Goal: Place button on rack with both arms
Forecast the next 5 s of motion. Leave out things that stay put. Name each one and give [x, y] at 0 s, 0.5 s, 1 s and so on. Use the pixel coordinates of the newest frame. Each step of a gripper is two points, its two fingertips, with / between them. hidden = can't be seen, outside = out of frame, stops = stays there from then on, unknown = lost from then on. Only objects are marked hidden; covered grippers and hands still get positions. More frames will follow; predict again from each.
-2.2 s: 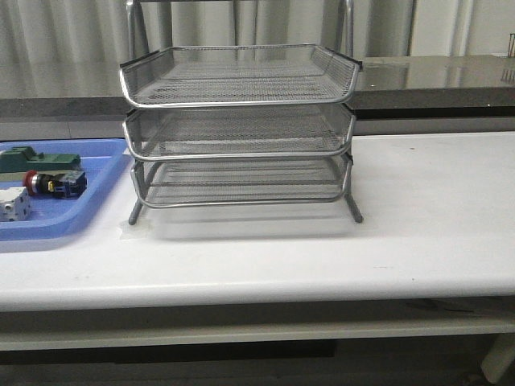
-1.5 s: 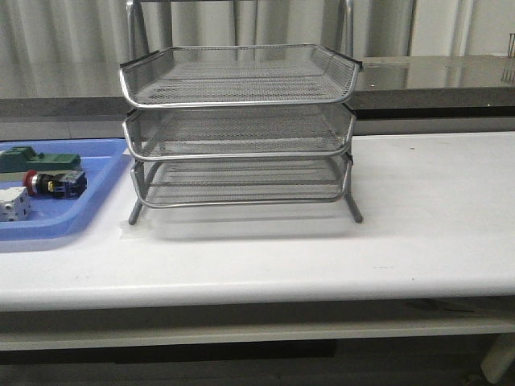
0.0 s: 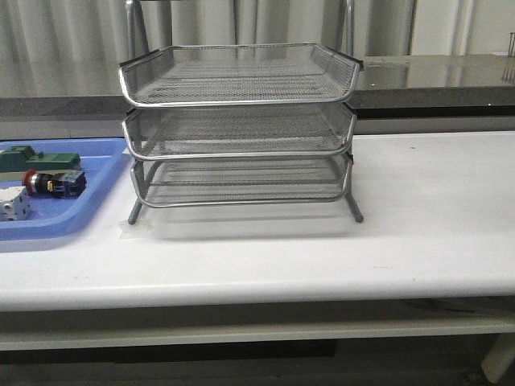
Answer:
silver mesh tray: [239, 132] [239, 132] [239, 132] [239, 132] [239, 132] [239, 132] [239, 132] [238, 132] [235, 141] [231, 156] [226, 169]
robot's right gripper: outside [428, 119]/[449, 142] [364, 142]/[377, 166] [338, 150]/[348, 173] [330, 136]/[340, 158] [320, 146]/[329, 168] [320, 146]/[324, 157] [320, 150]/[324, 160] [322, 178]/[325, 188] [328, 221]/[331, 232] [333, 254]/[336, 265]

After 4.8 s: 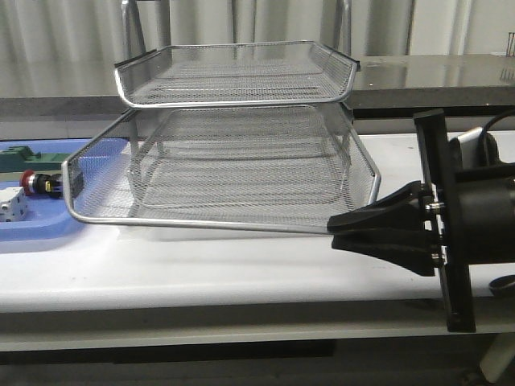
robot's right gripper: [332, 250]/[335, 262] [331, 247]/[340, 284] [337, 264]/[356, 316] [422, 197]/[445, 247] outside outside outside outside outside outside outside

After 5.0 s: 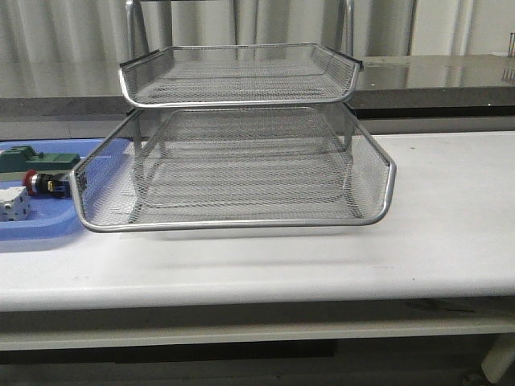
red-capped push button: [55, 183] [55, 183] [55, 183] [55, 183] [55, 183] [55, 183] [55, 183] [55, 183] [55, 183] [47, 166] [37, 82]
robot's left gripper: outside outside outside outside [13, 90]/[28, 110] [42, 132]/[50, 153] [62, 168]/[67, 190] [65, 175]/[70, 198] [66, 181]/[69, 197] [59, 173]/[62, 187] [33, 77]/[41, 90]

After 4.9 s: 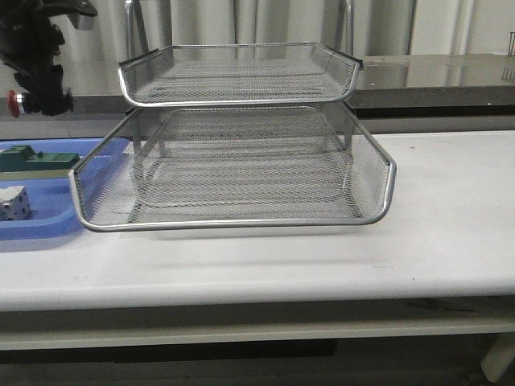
red-capped push button: [41, 102] [20, 1] [64, 1] [108, 2] [169, 62] [223, 129] [233, 158] [245, 166] [250, 170] stops
robot's left gripper: [46, 98]/[53, 110] outside outside outside [218, 43]/[225, 55] [253, 125]/[261, 139] [256, 127]/[266, 146] [254, 103]/[264, 121] outside outside outside

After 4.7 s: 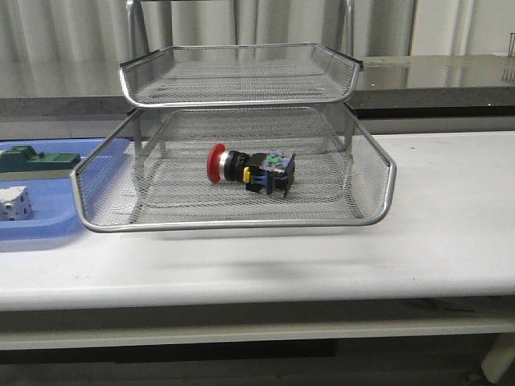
red-capped push button: [250, 170] [250, 170] [250, 170] [250, 170] [250, 170] [250, 170] [250, 170] [250, 170] [250, 169] [250, 160] [249, 142]
silver mesh tray: [234, 168] [234, 168] [234, 168] [234, 168] [234, 168] [234, 168] [234, 168] [234, 168] [234, 167] [235, 160] [238, 145]
robot's right gripper: outside outside outside outside outside outside [438, 161]/[438, 161] [341, 256]/[341, 256] [286, 288]/[286, 288] [266, 235]/[266, 235] [231, 205]/[231, 205]

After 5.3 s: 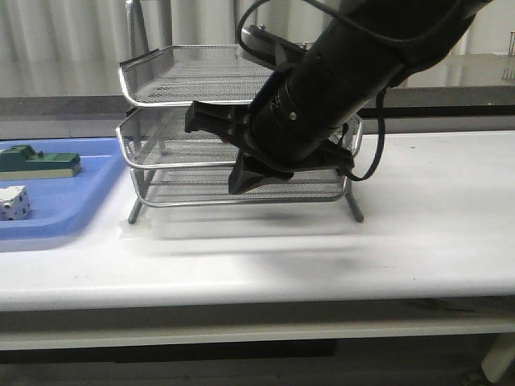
robot's right gripper: [234, 186]/[234, 186] [245, 170]/[245, 170] [245, 175]/[245, 175] [248, 150]/[248, 150] [385, 124]/[385, 124] outside outside outside outside outside outside

